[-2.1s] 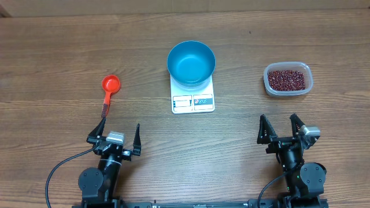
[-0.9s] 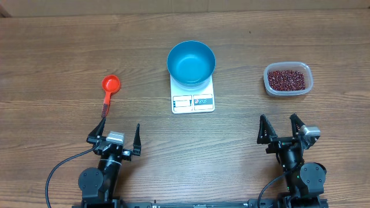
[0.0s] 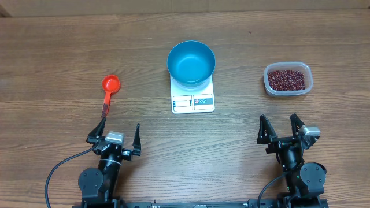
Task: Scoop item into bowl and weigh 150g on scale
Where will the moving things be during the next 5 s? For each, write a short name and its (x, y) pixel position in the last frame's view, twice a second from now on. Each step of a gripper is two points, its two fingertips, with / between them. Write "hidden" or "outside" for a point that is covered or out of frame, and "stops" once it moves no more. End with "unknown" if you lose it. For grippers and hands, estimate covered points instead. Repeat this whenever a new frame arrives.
red measuring scoop: (110, 90) (110, 90) (110, 90) (110, 90) (110, 90) (111, 90) (112, 90) (114, 86) (116, 83) (119, 67) (139, 55)
robot's left gripper: (106, 119)/(138, 125) (103, 106)/(136, 113) (108, 85)/(138, 90) (89, 65)/(114, 65) (93, 78)/(106, 77) (102, 77)/(111, 77) (104, 78)/(113, 79) (105, 80)/(112, 81) (109, 81)/(110, 81) (109, 56)/(110, 56) (143, 62)/(143, 62)

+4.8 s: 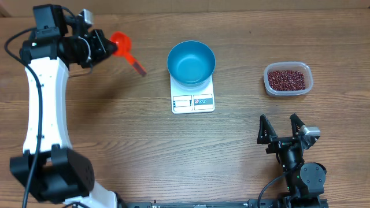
red measuring scoop: (125, 50) (155, 61) (177, 70) (179, 70) (181, 71) (194, 78) (206, 85) (207, 85) (207, 85) (213, 87) (223, 91)
robot's left gripper: (121, 49)/(121, 49) (160, 71)/(160, 71) (158, 68)/(158, 68) (158, 66)/(158, 66) (164, 71)/(164, 71) (180, 83)/(180, 83) (191, 89)/(191, 89) (192, 89)/(193, 89) (192, 89)/(192, 89) (191, 91)/(194, 88) (182, 94)/(199, 82)
robot's right gripper: (264, 116)/(291, 115) (264, 116)/(291, 115) (250, 123)/(268, 118) (245, 109)/(262, 109) (231, 90)/(241, 94) (215, 89)/(220, 92) (211, 89)/(215, 91) stops

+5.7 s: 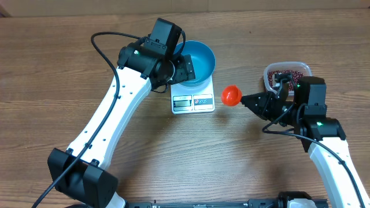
red measuring scoop: (238, 98) (246, 98) (257, 95) (263, 93) (263, 96) (263, 95) (264, 93) stops
robot's left gripper: (164, 79)/(191, 72) (164, 74)/(193, 70) (164, 70)/(194, 73) (166, 69)/(195, 76) (165, 74)/(194, 81) (166, 75)/(194, 80) (168, 75)/(193, 78) (189, 90)/(189, 90) (195, 93)/(195, 93) (200, 94)/(200, 94) (199, 99)/(199, 99)
robot's right gripper: (243, 100)/(243, 100) (246, 105)/(246, 105) (263, 93)/(263, 93) (264, 94)/(264, 94) (264, 97)/(264, 97) (264, 98)/(264, 98) (265, 94)/(265, 94) stops

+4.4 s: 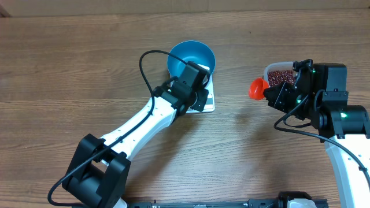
robot's left gripper: (198, 94)/(198, 94) (199, 99)/(199, 99) (198, 100)/(198, 100) (198, 101)/(198, 101) (196, 101)/(196, 101) (196, 100)/(196, 100) (196, 100)/(196, 100) (196, 100)/(197, 100) (197, 100)/(197, 100) (197, 101)/(197, 101) (202, 90)/(202, 90)

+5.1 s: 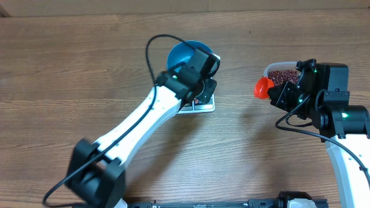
robot's left gripper: (204, 84)/(204, 84) (203, 89)/(203, 89) (201, 102)/(201, 102) (199, 103)/(199, 103) (199, 103)/(199, 103) (197, 101)/(198, 101) (199, 96)/(199, 96) (197, 101)/(197, 101) stops

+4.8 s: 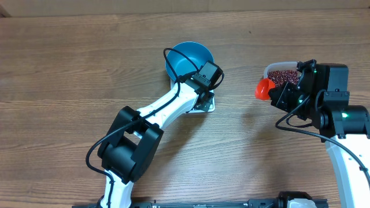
robot's left gripper: (197, 100)/(197, 100) (196, 101)/(196, 101) (197, 100)/(197, 100) (197, 100)/(197, 100) (202, 90)/(202, 90) (194, 90)/(194, 90) (175, 100)/(175, 100) (171, 98)/(182, 104) (163, 97)/(188, 111) stops

